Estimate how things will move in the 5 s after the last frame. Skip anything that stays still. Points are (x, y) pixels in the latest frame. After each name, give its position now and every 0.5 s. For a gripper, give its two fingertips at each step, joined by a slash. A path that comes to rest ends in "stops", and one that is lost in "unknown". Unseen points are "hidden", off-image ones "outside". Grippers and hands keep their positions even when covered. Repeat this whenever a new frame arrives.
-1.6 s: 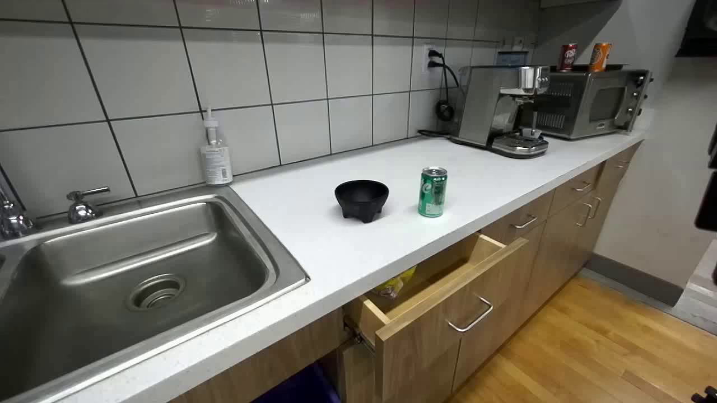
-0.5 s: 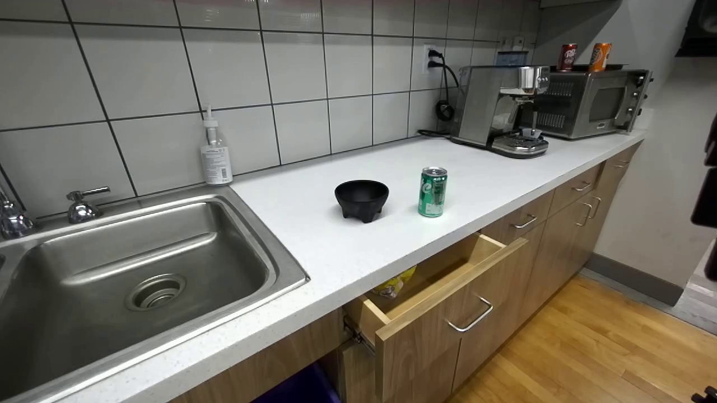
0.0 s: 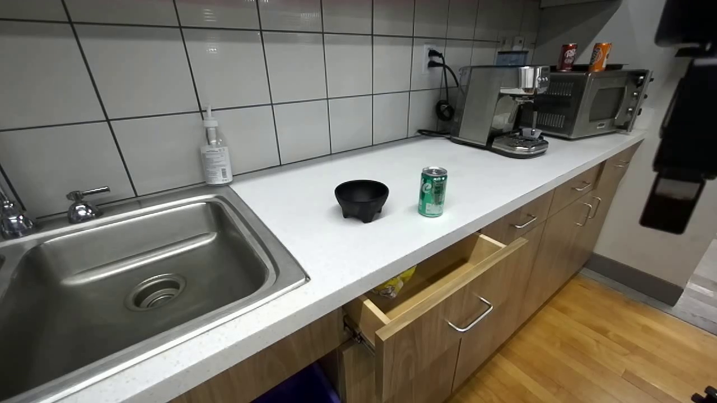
gripper: (663, 191)/(656, 225) (612, 185)/(596, 208) (572, 197)/(556, 217) (550, 209)/(533, 228) (542, 211)/(525, 230) (542, 211)/(524, 230) (541, 212)/(523, 232) (530, 217)/(510, 235) (510, 222)/(487, 236) (497, 231)/(476, 248) (491, 237)/(470, 255)

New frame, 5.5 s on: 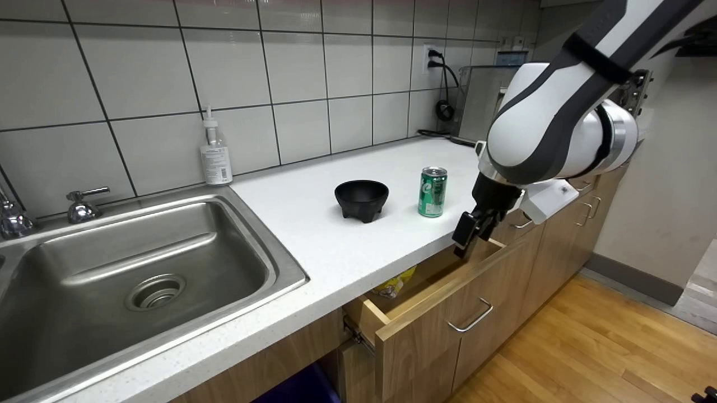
wooden drawer with metal handle: (430, 297) (430, 297) (430, 297) (430, 297) (430, 297) (430, 297) (432, 299) (437, 302) (444, 306) (452, 310) (460, 315)
yellow snack bag: (388, 275) (388, 275) (388, 275) (388, 275) (388, 275) (388, 275) (390, 278) (394, 283) (399, 289) (407, 297) (417, 306)
gripper: (481, 238)/(460, 255) (472, 244)/(452, 262) (469, 248)/(451, 267) (469, 250)/(450, 269) (472, 255)/(452, 273) (477, 260)/(455, 278) (480, 261)/(458, 279) (486, 265)/(464, 283) (497, 272)/(475, 291) (508, 283)/(486, 304) (519, 294)/(498, 317)

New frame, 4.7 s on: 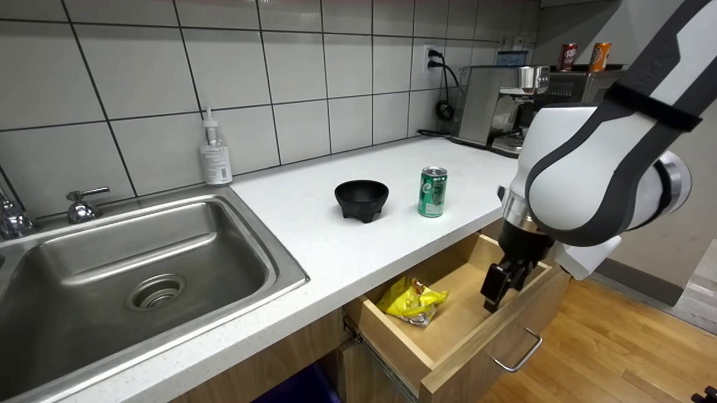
wooden drawer with metal handle: (456, 312) (464, 317) (473, 321) (479, 324) stops
yellow snack bag: (411, 301) (422, 310) (431, 317) (437, 322) stops
gripper: (513, 288)/(492, 310) (524, 300)/(502, 324) (533, 316)/(512, 343) (540, 319)/(519, 348) (543, 319)/(522, 348) (543, 319)/(522, 348) (543, 319)/(522, 347) (528, 298)/(504, 323) (512, 259)/(487, 280) (499, 224)/(473, 242) (498, 193)/(471, 209)

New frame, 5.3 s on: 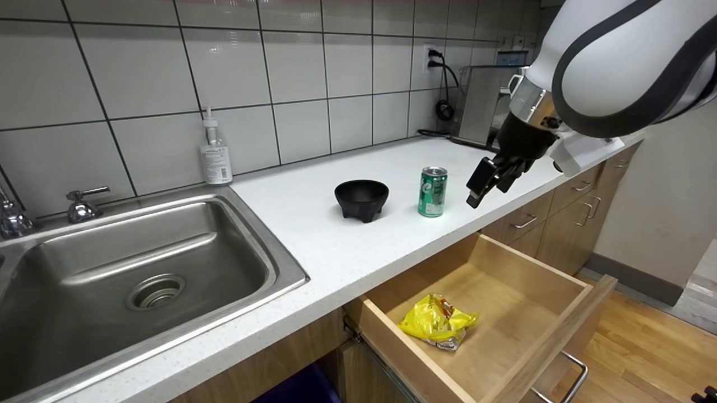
gripper: (499, 189)/(473, 205) (499, 192)/(474, 208) (496, 174)/(469, 187) (484, 167)/(455, 176) (470, 162)/(440, 170) (459, 160)/(430, 167) (453, 163)/(424, 171) (452, 168)/(424, 177) (451, 173)/(423, 182) stops

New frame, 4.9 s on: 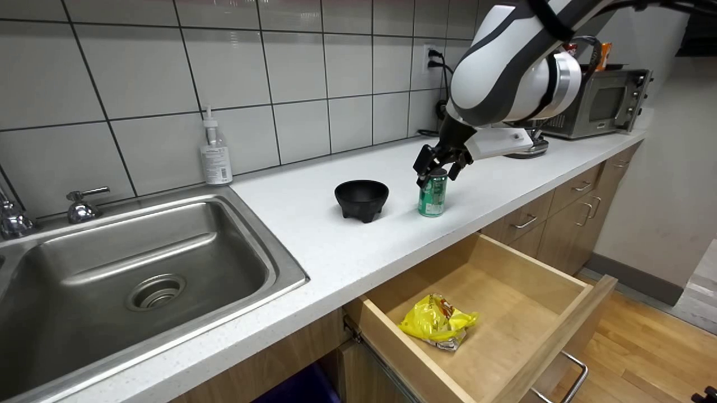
green soda can: (432, 191) (432, 191) (432, 191) (433, 191) (435, 191) (438, 190) (443, 187) (453, 184) (467, 191) (482, 204) (493, 223)
gripper: (450, 177)/(423, 186) (451, 179)/(423, 188) (450, 178)/(423, 187) (447, 180)/(423, 188) (443, 183)/(425, 189) (444, 183)/(427, 189) (450, 177)/(432, 184) (459, 174)/(442, 182) (474, 180)/(457, 188) (488, 193)/(472, 202) (499, 211)/(484, 223)

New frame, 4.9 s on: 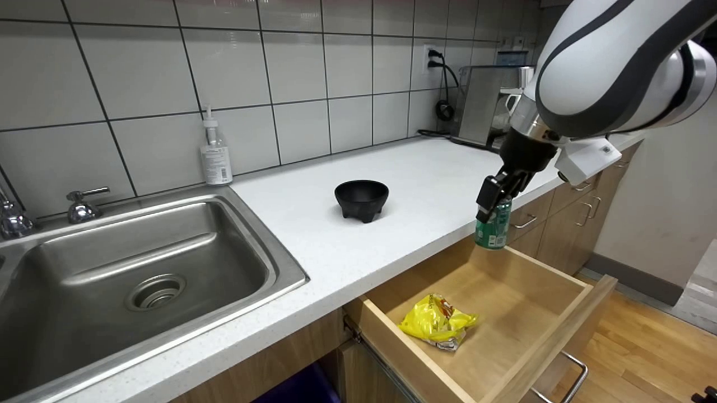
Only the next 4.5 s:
green soda can: (493, 222) (494, 235) (495, 248) (496, 261) (491, 270) (486, 277) (482, 281) stops
gripper: (498, 209)/(483, 220) (501, 220)/(487, 232) (500, 234)/(486, 245) (502, 249)/(487, 261) (499, 257)/(484, 270) (491, 264)/(476, 276) (488, 269)/(472, 281) (488, 262)/(466, 278) (483, 252)/(460, 268) (486, 242)/(463, 259)

